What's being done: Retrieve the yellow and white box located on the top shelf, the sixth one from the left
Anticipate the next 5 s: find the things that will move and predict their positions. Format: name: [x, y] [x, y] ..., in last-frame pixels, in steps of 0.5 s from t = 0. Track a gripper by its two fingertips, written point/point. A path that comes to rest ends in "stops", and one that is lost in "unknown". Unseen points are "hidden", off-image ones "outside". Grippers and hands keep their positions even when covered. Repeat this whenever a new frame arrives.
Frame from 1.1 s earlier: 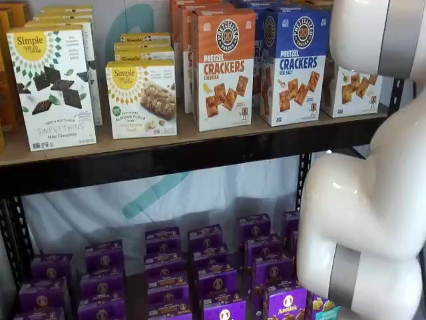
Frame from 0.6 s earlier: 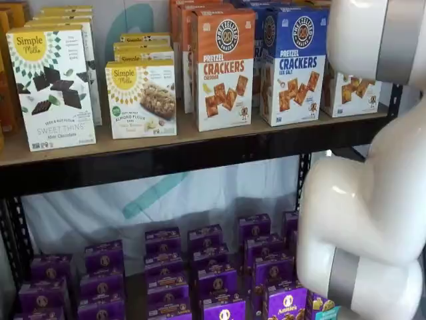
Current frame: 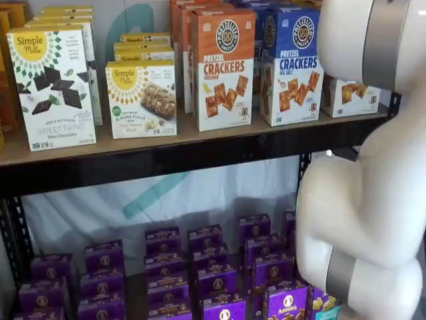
robot gripper: [351, 55]/[411, 52] [345, 60]/[407, 57] [346, 56]/[407, 53] [346, 50]/[406, 48] [345, 46]/[404, 44] [343, 44]/[400, 42] [343, 43]/[397, 41] [343, 43]/[391, 41] [341, 43]/[388, 41] stops

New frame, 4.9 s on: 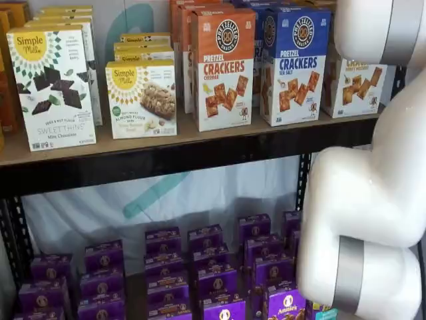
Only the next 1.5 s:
yellow and white pretzel cracker box: [358, 61] [358, 61] [359, 61] [367, 68]
robot gripper: [341, 43]/[387, 41] [341, 43]/[387, 41] [343, 42]/[390, 42] [351, 48]/[399, 48]

